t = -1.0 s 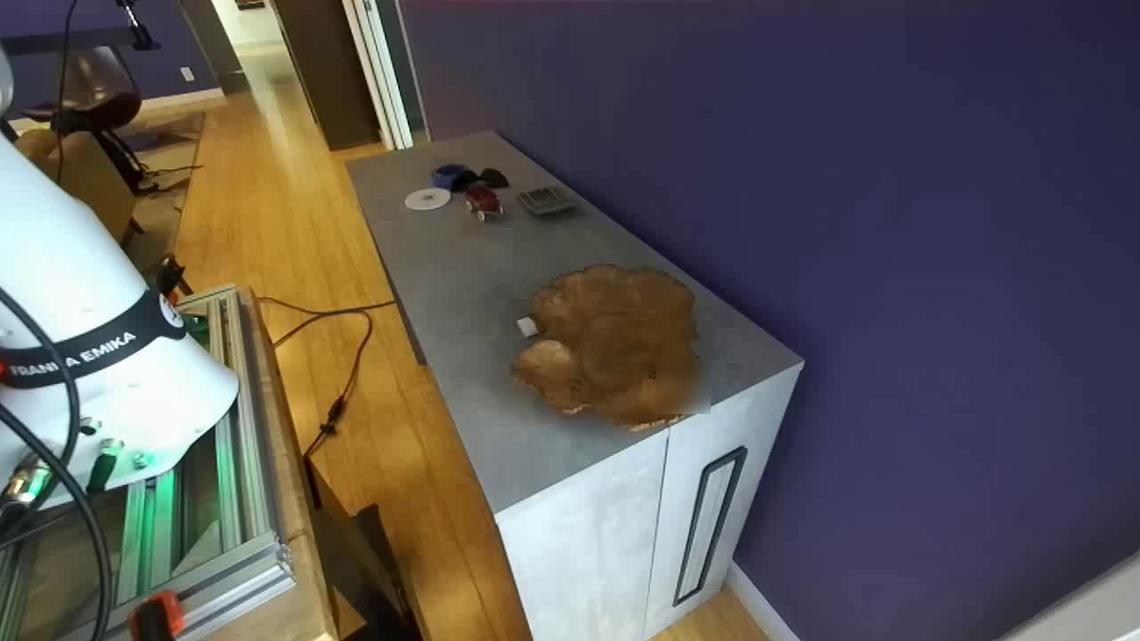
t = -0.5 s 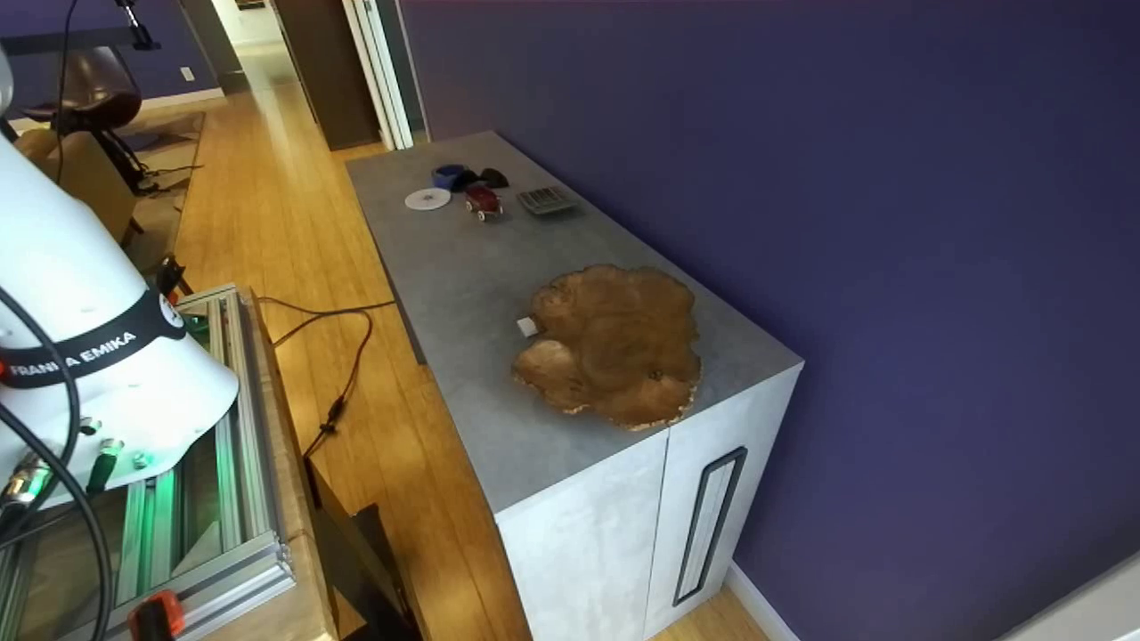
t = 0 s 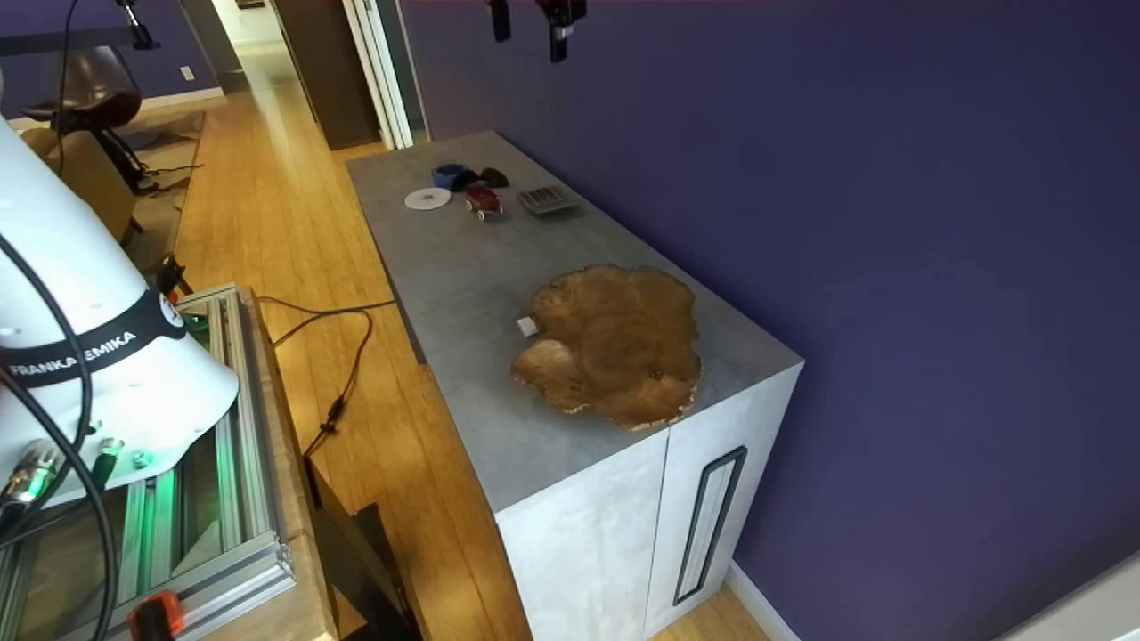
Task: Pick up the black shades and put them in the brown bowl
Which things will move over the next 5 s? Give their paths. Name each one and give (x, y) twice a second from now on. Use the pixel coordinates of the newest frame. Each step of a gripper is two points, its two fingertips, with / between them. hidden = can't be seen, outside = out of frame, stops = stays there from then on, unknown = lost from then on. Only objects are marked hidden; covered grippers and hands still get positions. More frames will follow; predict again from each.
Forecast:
gripper: (560, 58)/(509, 40) (540, 162)/(498, 138) (524, 174)/(488, 144) (463, 201)/(425, 179) (460, 198)/(422, 179) (469, 151)/(436, 145) (472, 130)/(441, 131) (449, 158)/(426, 149) (445, 162)/(428, 151) (467, 168)/(450, 153) (469, 181)/(457, 170)

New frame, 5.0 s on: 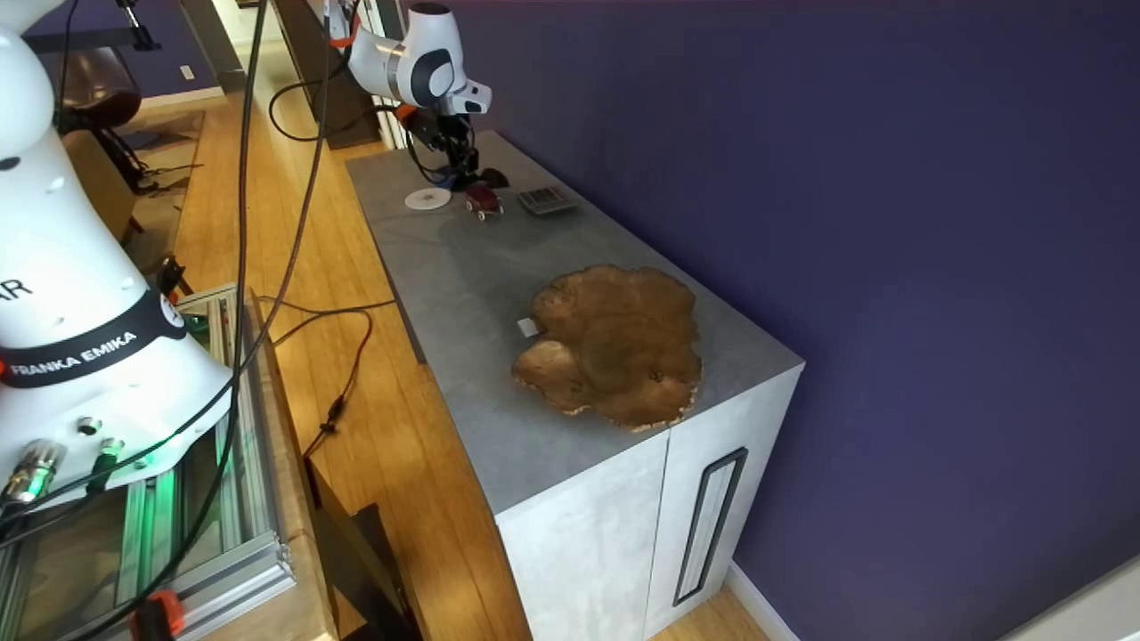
black sunglasses: (479, 180) (479, 176) (490, 141) (521, 124) (557, 144) (621, 196) (613, 228) (626, 267) (614, 278) (614, 301) (618, 310)
gripper: (469, 181)/(457, 170) (460, 177)/(459, 176) (464, 134)/(462, 133) (511, 124)/(510, 123) (546, 132)/(545, 131) (610, 199)/(611, 197) (602, 221)/(603, 219) (615, 259)/(616, 257) (600, 271)/(600, 268) (603, 287)/(605, 281) (613, 295)/(618, 267)

